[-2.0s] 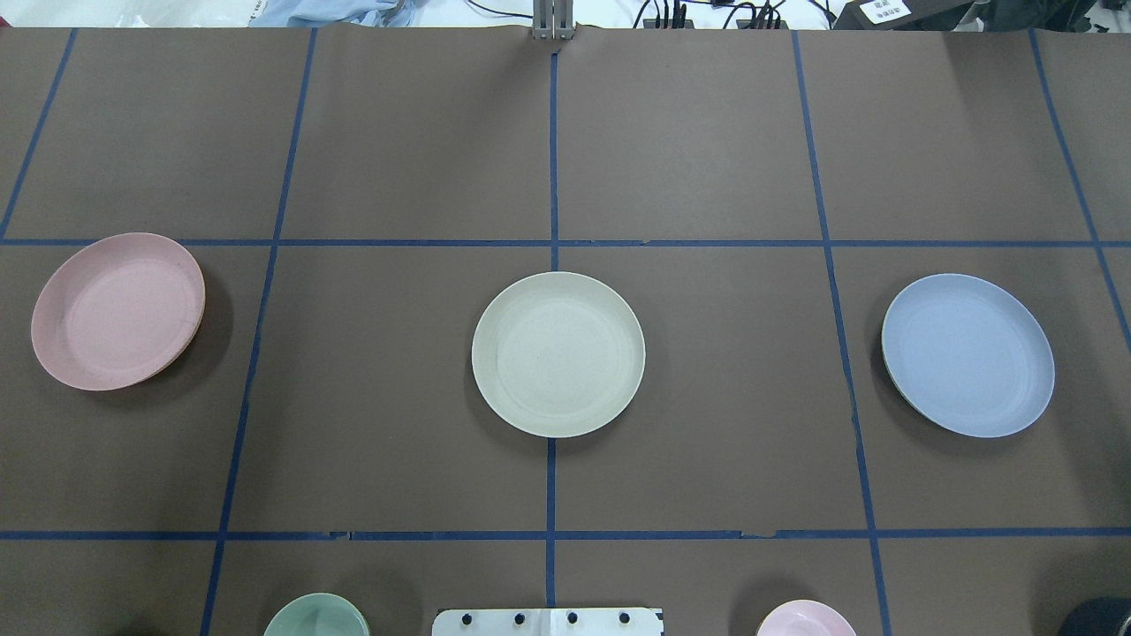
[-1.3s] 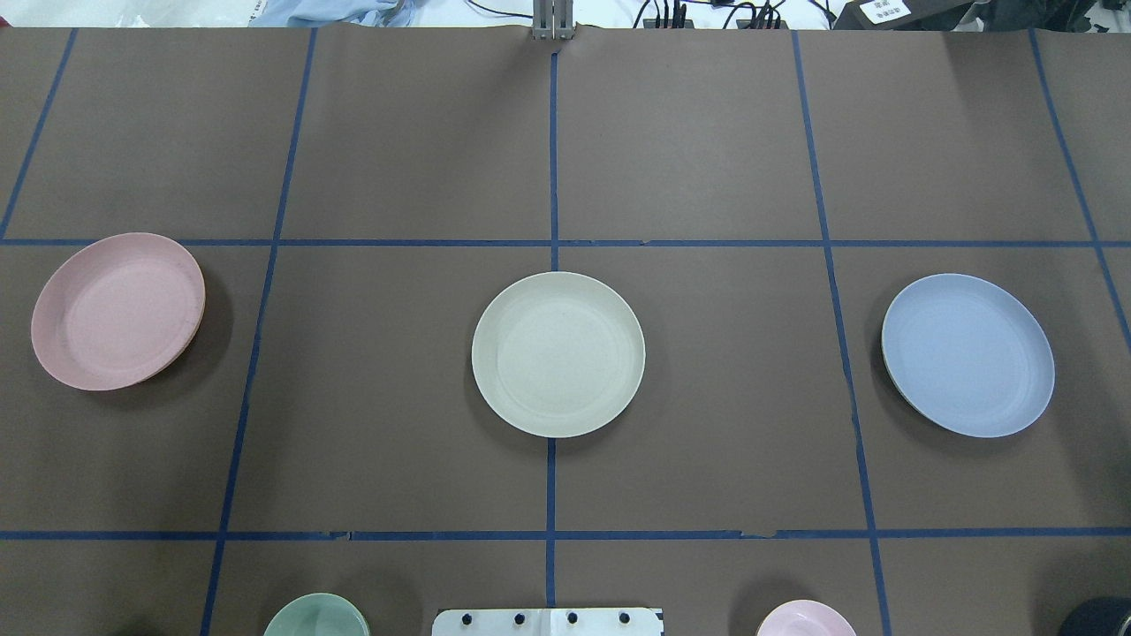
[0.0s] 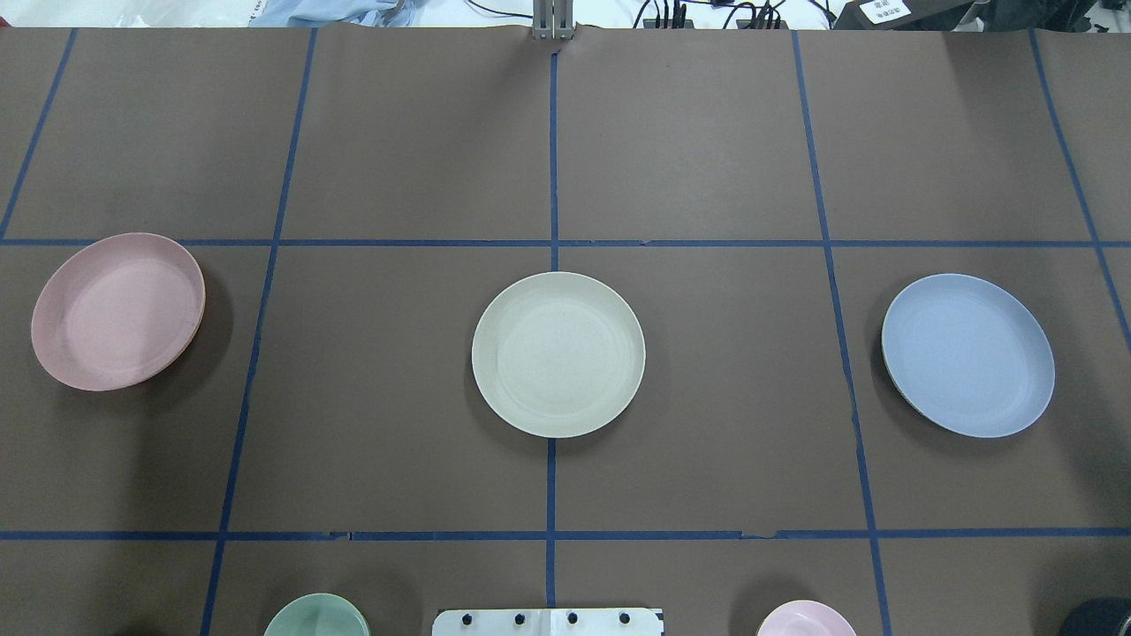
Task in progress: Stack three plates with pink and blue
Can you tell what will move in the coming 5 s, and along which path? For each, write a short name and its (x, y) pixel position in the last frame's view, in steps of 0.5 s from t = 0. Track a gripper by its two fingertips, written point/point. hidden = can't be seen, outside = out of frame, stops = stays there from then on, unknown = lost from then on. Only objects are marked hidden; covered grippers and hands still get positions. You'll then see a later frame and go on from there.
pink plate: (118, 311) (118, 311) (124, 311) (134, 310) (145, 308) (187, 261) (313, 178) (466, 174) (539, 203) (547, 296) (553, 341)
robot's left gripper: outside outside/(43, 288) (28, 301)/(76, 298) (60, 301)/(62, 301) (70, 303)/(72, 303) (107, 261)/(108, 261) (230, 188)/(232, 187) (395, 207)/(397, 206) (455, 246)/(457, 244) (462, 321)/(465, 320) (470, 368)/(473, 367)

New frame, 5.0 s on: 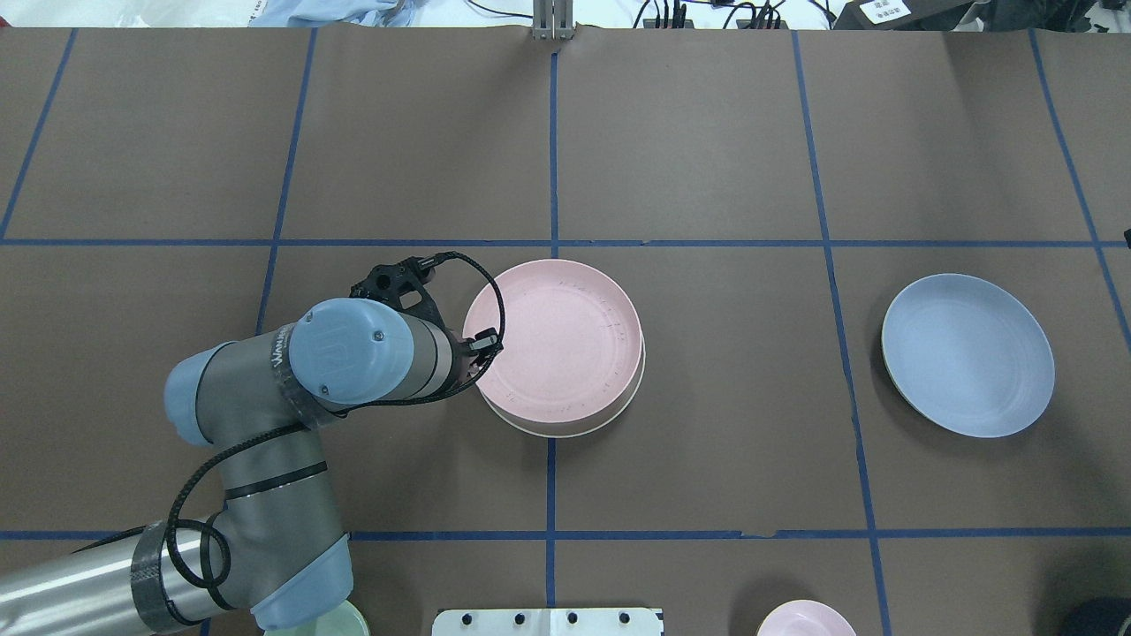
blue plate: (968, 355) (968, 355) (968, 355) (968, 355) (968, 355) (969, 356) (974, 359) (937, 369) (823, 309) (651, 286) (583, 346)
robot's left gripper: (470, 368)/(473, 367) (474, 370)/(478, 367) (452, 371)/(500, 348) (417, 323)/(484, 293) (399, 296)/(467, 266) (395, 293)/(463, 263) (394, 292)/(462, 262) (369, 290)/(438, 264) (248, 246)/(321, 242) (165, 219)/(239, 229) (152, 213)/(226, 223)
robot's right gripper: outside (1129, 241)/outside (1125, 242)/outside (1080, 276)/outside (1045, 329)/(1109, 324) (1020, 357)/(1078, 352) (1036, 365)/(1052, 363) (1017, 359)/(1021, 359) (929, 313)/(932, 313) (741, 283)/(744, 285) (674, 341)/(678, 341)

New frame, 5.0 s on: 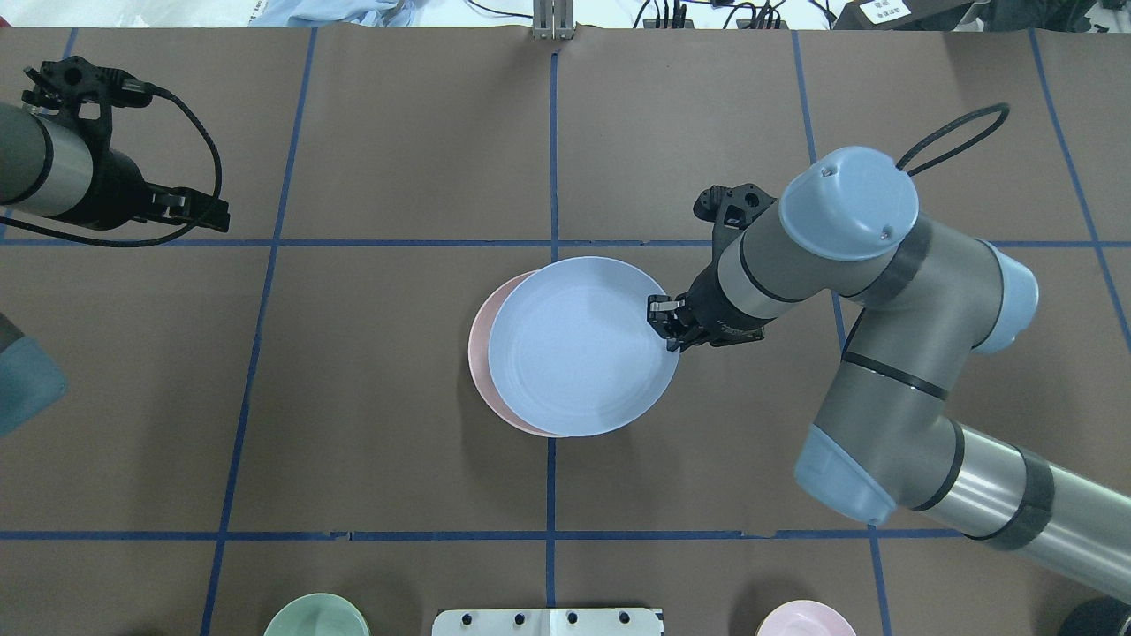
blue plate: (583, 346) (568, 356) (557, 350) stops
robot's left gripper: (152, 213)/(226, 223) (151, 214)/(225, 224) (152, 215)/(225, 225) (153, 214)/(227, 223) (143, 209)/(216, 219) (22, 184)/(91, 210) outside outside outside outside outside
robot's right gripper: (674, 341)/(678, 341) (648, 349)/(652, 350) (643, 342)/(647, 343) (628, 336)/(659, 340) (650, 295)/(720, 305) (805, 231)/(881, 222) (995, 204)/(1073, 186) (1085, 174)/outside outside outside outside

